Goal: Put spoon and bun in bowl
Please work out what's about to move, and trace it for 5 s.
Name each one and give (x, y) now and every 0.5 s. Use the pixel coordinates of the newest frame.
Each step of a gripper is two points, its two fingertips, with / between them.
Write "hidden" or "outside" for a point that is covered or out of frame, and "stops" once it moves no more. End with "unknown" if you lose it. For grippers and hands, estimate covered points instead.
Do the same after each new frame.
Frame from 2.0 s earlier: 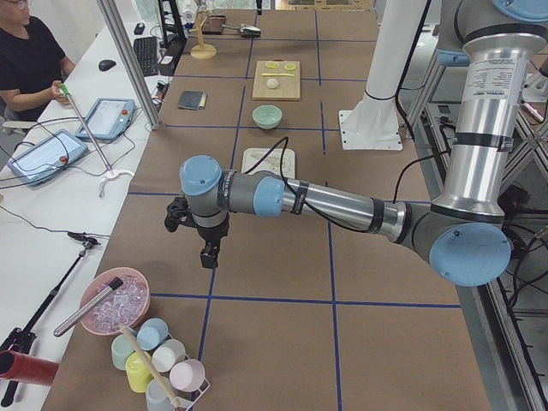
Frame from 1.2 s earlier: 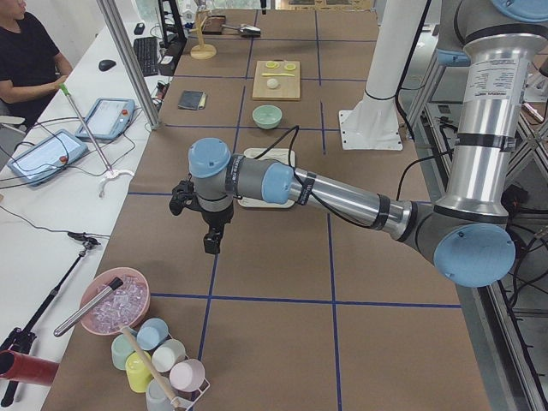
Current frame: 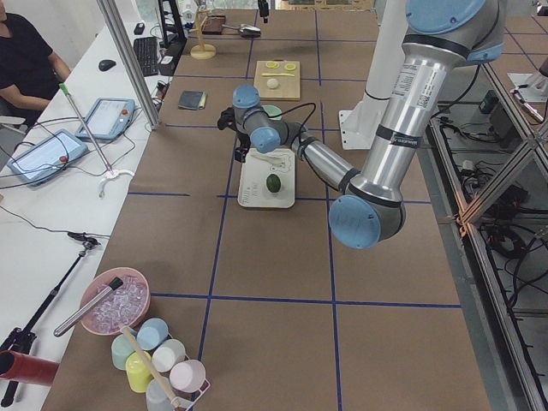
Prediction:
white spoon: (270, 158) (270, 158) (270, 158) (270, 158) (269, 157) (269, 155) (264, 127) (263, 119) (261, 116) hidden hidden
left gripper: (238, 162)/(241, 159) (247, 159)/(250, 157) (251, 161)/(254, 158) (255, 162)/(258, 158) (257, 159)/(259, 156) (258, 155)/(259, 152) (255, 125)/(257, 123) (256, 118)/(258, 115) (258, 114)/(260, 112) (253, 119)/(255, 117) (247, 126)/(249, 123)
right gripper: (265, 24)/(267, 22) (265, 26)/(267, 24) (265, 27)/(267, 26) (265, 29)/(267, 27) (266, 29)/(267, 27) (266, 29)/(268, 27) (266, 29)/(267, 27) (265, 32)/(268, 30) (265, 35)/(268, 33) (267, 50)/(269, 47) (269, 67)/(271, 64)

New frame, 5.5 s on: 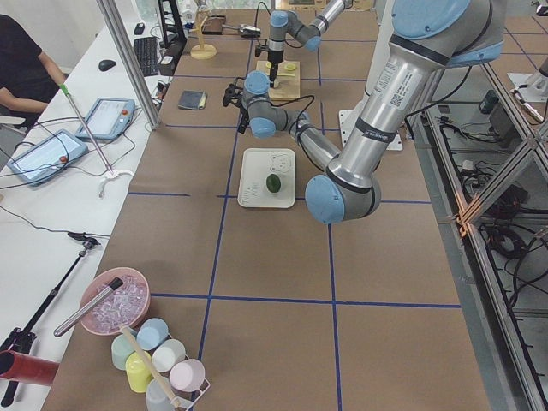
white bun: (272, 83) hidden hidden hidden hidden hidden hidden hidden hidden hidden (267, 121)
left gripper: (240, 133)/(242, 130) (241, 131)/(244, 128) (243, 129)/(245, 127) (242, 131)/(245, 128) (241, 134)/(244, 132) (240, 138)/(243, 135) (239, 147)/(241, 145) (237, 159)/(240, 156) (234, 180)/(237, 177) (229, 214)/(233, 211) (224, 248)/(228, 245)
right gripper: (271, 86)/(273, 81) (272, 82)/(274, 78) (273, 78)/(275, 75) (272, 83)/(274, 80) (271, 93)/(273, 89) (269, 102)/(272, 99) (267, 98)/(270, 95) (264, 89)/(267, 86) (263, 84)/(265, 81) outside outside

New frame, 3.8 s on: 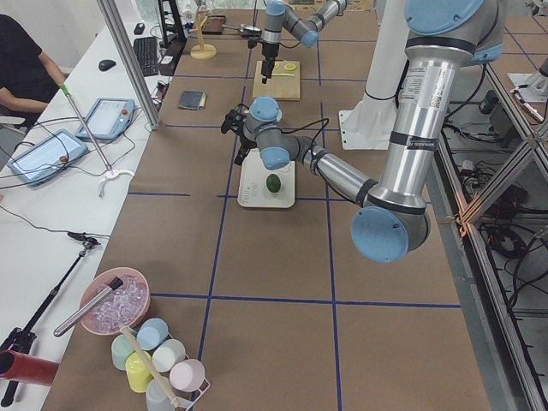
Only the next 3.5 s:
left gripper: (236, 165)/(239, 163) (231, 200)/(234, 197) (226, 234)/(230, 231) (221, 266)/(226, 262) (224, 269)/(229, 266) (227, 272)/(232, 269) (229, 275)/(234, 272) (230, 277)/(235, 274)

